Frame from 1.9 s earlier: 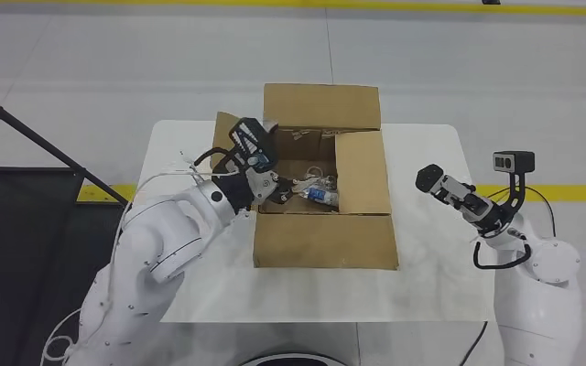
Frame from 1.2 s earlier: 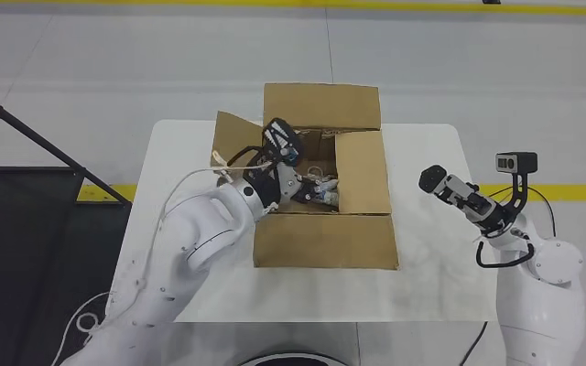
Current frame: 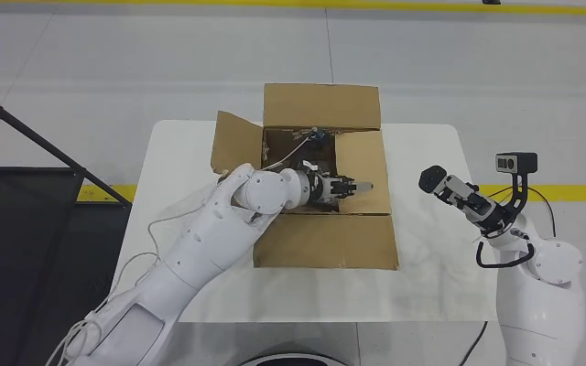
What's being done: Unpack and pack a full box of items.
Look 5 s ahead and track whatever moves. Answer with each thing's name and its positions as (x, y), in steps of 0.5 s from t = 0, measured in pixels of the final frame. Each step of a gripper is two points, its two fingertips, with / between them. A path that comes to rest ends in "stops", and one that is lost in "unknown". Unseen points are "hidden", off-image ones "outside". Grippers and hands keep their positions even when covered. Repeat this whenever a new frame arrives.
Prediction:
robot's left gripper: (331, 182)/(373, 186) (339, 173)/(380, 176) (367, 156)/(417, 167) (398, 157)/(453, 169) (403, 169)/(458, 181) (421, 149)/(478, 161) (339, 112)/(388, 121) (219, 129)/(244, 135) (207, 132)/(230, 141) (182, 121)/(193, 111) (182, 121)/(193, 111)
robot's right gripper: (450, 179)/(423, 172) (450, 179)/(423, 172) (487, 178)/(462, 166) (506, 175)/(484, 165) (542, 178)/(522, 169) (540, 166)/(528, 155) (461, 124)/(493, 108) (327, 159)/(372, 133) (317, 160)/(360, 135) (300, 196)/(336, 160) (310, 204)/(345, 172)

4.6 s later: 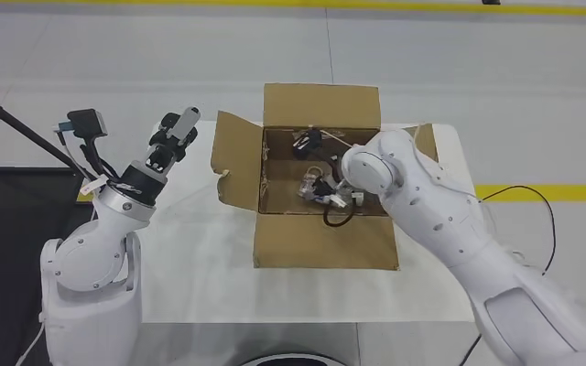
clear plastic bottle with blue label: (329, 193) (327, 193) (325, 193) (327, 189) (323, 180) (316, 167) (333, 159) (412, 144) (463, 146) (461, 160) (447, 175)
robot's right gripper: (302, 198)/(338, 163) (309, 205)/(344, 174) (308, 203)/(343, 174) (312, 198)/(337, 178) (318, 186)/(341, 169) (304, 177)/(326, 157) (314, 172)/(337, 147) (389, 144)/(418, 127) (463, 136)/(487, 142) (448, 157)/(468, 169) (434, 173)/(454, 184)

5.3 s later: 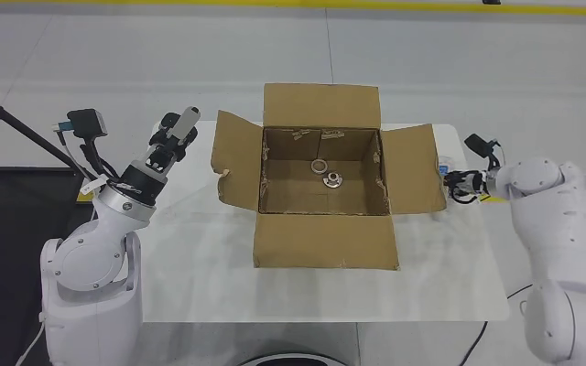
robot's right gripper: (429, 176)/(449, 188) (437, 153)/(471, 169) (402, 130)/(467, 117) (328, 151)/(379, 126) (309, 178)/(350, 157) (314, 178)/(345, 166) (315, 175)/(337, 164) (314, 172)/(337, 161) (318, 172)/(338, 164) (323, 175)/(341, 167) (323, 175)/(340, 168)

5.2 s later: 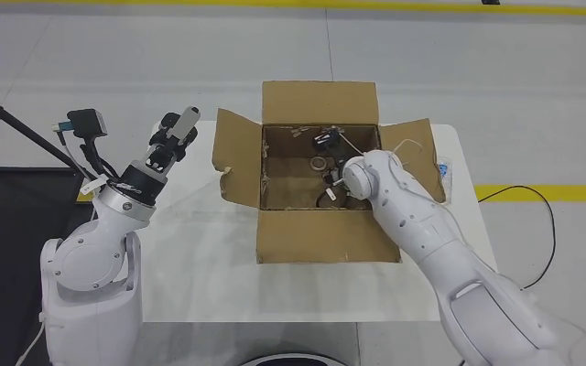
round metal flange: hidden (320, 169) (330, 164) (366, 168) (436, 187) (473, 203) (461, 213) (453, 221) stops
robot's left gripper: (182, 121)/(193, 111) (182, 121)/(193, 111) (182, 121)/(193, 111) (182, 121)/(193, 111) (182, 121)/(193, 111) (182, 121)/(193, 111) (182, 121)/(193, 111) (182, 121)/(193, 111) (182, 121)/(193, 111) (181, 121)/(192, 112) (152, 123)/(156, 115)
robot's right gripper: (324, 176)/(336, 170) (318, 170)/(328, 165) (315, 171)/(324, 164) (350, 163)/(362, 154) (444, 176)/(459, 175) (471, 199)/(485, 202) (452, 212)/(464, 216) (450, 216)/(461, 220) (449, 194)/(498, 213) (406, 154)/(480, 150) (305, 156)/(365, 142)

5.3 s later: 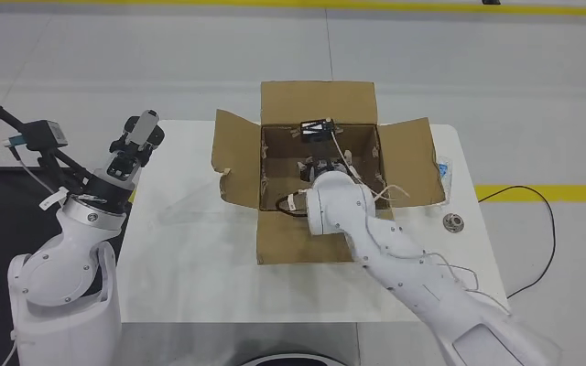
robot's left gripper: (148, 123)/(150, 115) (148, 123)/(150, 115) (148, 123)/(150, 115) (148, 123)/(150, 115) (148, 123)/(150, 115) (148, 123)/(150, 115) (148, 123)/(150, 115) (150, 124)/(154, 117) (156, 128)/(166, 121) stops
robot's right gripper: (295, 165)/(351, 159) (293, 164)/(347, 165) (298, 163)/(349, 170) (313, 163)/(337, 170) (310, 163)/(333, 173) (309, 160)/(332, 172) (311, 159)/(333, 171) (304, 152)/(334, 166) (307, 156)/(336, 164) stops

